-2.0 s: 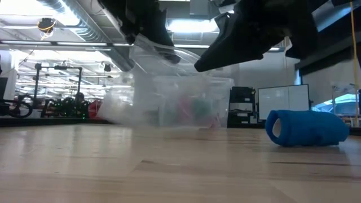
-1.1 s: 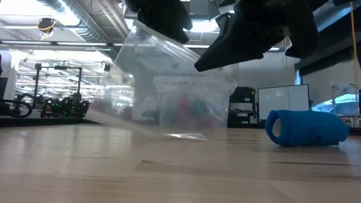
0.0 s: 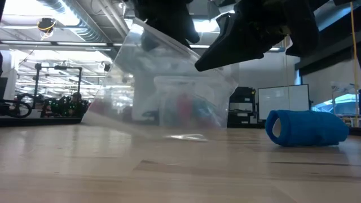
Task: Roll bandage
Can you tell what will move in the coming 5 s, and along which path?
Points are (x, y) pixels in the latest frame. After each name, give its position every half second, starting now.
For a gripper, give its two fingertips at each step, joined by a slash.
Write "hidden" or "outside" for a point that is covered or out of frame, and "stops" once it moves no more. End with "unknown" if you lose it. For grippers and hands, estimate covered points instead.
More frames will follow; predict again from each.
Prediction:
clear zip bag: (159, 88) (162, 95) (157, 95) (152, 93) (153, 93) (159, 95) (183, 97) (202, 90) (190, 90) (178, 90) (186, 90)
robot's left gripper: (190, 54)/(194, 44) (176, 71)/(179, 60) (176, 79)/(180, 69) (173, 71)/(177, 61) (177, 71)/(181, 62) (178, 83)/(183, 73) (178, 80)/(182, 68) (181, 95)/(186, 87) (187, 91)/(187, 91) (176, 78)/(176, 78) (188, 77)/(188, 77)
robot's right gripper: (197, 70)/(197, 69) (195, 83)/(195, 83) (190, 76)/(190, 76) (190, 76)/(190, 76) (190, 76)/(190, 76) (190, 76)/(190, 76) (186, 69)/(186, 68) (189, 53)/(189, 53) (192, 56)/(192, 56) (193, 81)/(193, 81) (202, 97)/(201, 97)

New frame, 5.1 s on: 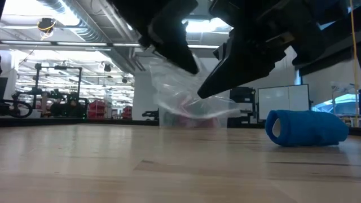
robot's right gripper: (202, 97)/(201, 97) (196, 91)/(196, 92) (185, 103)/(185, 103) (186, 93)/(185, 95) (198, 65)/(194, 73) (183, 57)/(185, 65) (170, 77)/(172, 83) (180, 80)/(178, 87) (183, 63)/(182, 70) (263, 28)/(243, 32) (306, 110)/(280, 104)

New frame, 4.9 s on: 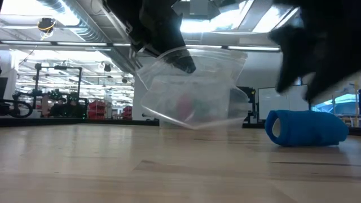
clear zip bag: (194, 88) (193, 88) (193, 88) (193, 87) (193, 87) (193, 87) (195, 87) (230, 59) (235, 50) (224, 56) (216, 55)
blue bandage roll: (307, 128) (309, 129) (311, 129) (324, 130) (325, 130) (313, 93) (294, 32) hidden hidden hidden (234, 7)
robot's left gripper: (192, 70)/(192, 70) (191, 70)/(192, 70) (191, 70)/(192, 70) (192, 70)/(192, 70) (191, 70)/(191, 70) (191, 70)/(192, 70) (193, 69)/(193, 69) (218, 42)/(219, 42) (226, 30)/(226, 30) (220, 35)/(220, 35) (219, 35)/(219, 35)
robot's right gripper: (301, 98)/(277, 91) (286, 130)/(264, 122) (283, 143)/(275, 140) (293, 111)/(271, 108) (313, 112)/(288, 111) (300, 144)/(286, 138) (270, 25)/(265, 27) outside outside outside outside

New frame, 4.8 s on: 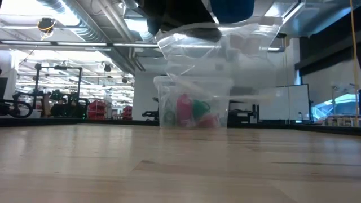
clear zip bag: (220, 59) (211, 48) (209, 41) (231, 48) (233, 57) (230, 52) (227, 44) (223, 36) (210, 75) (202, 98) (201, 99)
blue bandage roll: (232, 1) (237, 16) (241, 28) hidden hidden hidden hidden (254, 11) (285, 80) (283, 124) (299, 131)
robot's left gripper: (220, 35)/(220, 35) (225, 13)/(225, 13) (222, 21)/(222, 20) (220, 31)/(220, 31) (226, 32)/(226, 31) (227, 33)/(227, 32) (227, 32)/(227, 32) (233, 7)/(234, 7) (208, 59)/(209, 59) (205, 81)/(205, 81) (202, 83)/(202, 83)
robot's right gripper: outside outside outside outside outside outside outside outside (253, 58)/(251, 59) (252, 114)/(247, 117) outside/(310, 105)

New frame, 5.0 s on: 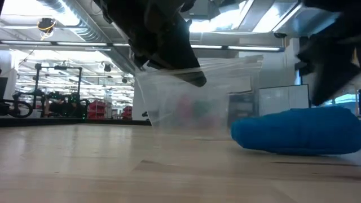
clear zip bag: (201, 99) (201, 99) (201, 96) (201, 83) (202, 69) (203, 58) (203, 46) (200, 44) (193, 45) (173, 67) (165, 70)
blue bandage roll: (299, 131) (296, 131) (289, 121) (266, 73) (243, 25) (241, 38) (223, 50) (218, 51) (214, 54) (207, 76) (194, 70)
robot's left gripper: (202, 83)/(202, 83) (202, 83)/(202, 83) (202, 84)/(202, 84) (199, 70)/(199, 70) (205, 46)/(206, 46) (211, 38)/(211, 38) (213, 37)/(213, 36) (215, 36)/(215, 36) (217, 41)/(224, 40) (187, 74)/(195, 75) (191, 67)/(195, 67)
robot's right gripper: outside/(310, 105) outside/(322, 136) (328, 136)/(307, 129) (328, 15)/(318, 21) (269, 22)/(267, 25) (265, 43)/(265, 45) (239, 46)/(242, 48) (223, 46)/(226, 47) (229, 50)/(231, 52) (225, 85)/(228, 86) (218, 53)/(221, 54)

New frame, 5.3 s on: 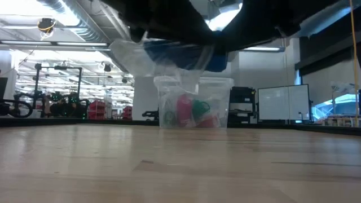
clear zip bag: (164, 61) (159, 66) (146, 89) (144, 69) (140, 64) (134, 71) (130, 73) (123, 75) (129, 79) (145, 84) (188, 58)
blue bandage roll: (186, 54) (184, 76) (184, 83) (163, 76) (148, 72) (146, 71) (145, 70) (143, 70) (144, 73) (148, 78) (190, 54)
robot's left gripper: (213, 42)/(213, 42) (216, 47)/(220, 43) (191, 64)/(191, 54) (201, 47)/(203, 36) (183, 33)/(185, 10) (163, 19)/(165, 5) (179, 50)/(178, 35) (182, 52)/(180, 33) (194, 31)/(194, 29) (199, 16)/(198, 13) outside
robot's right gripper: (208, 51)/(210, 51) (207, 73)/(206, 72) (213, 81)/(211, 81) (197, 57)/(195, 60) (178, 69)/(178, 70) (178, 69)/(177, 70) (178, 70)/(177, 70) (178, 70)/(177, 69) (166, 54)/(164, 55) (200, 4)/(185, 23) (311, 15)/(280, 41)

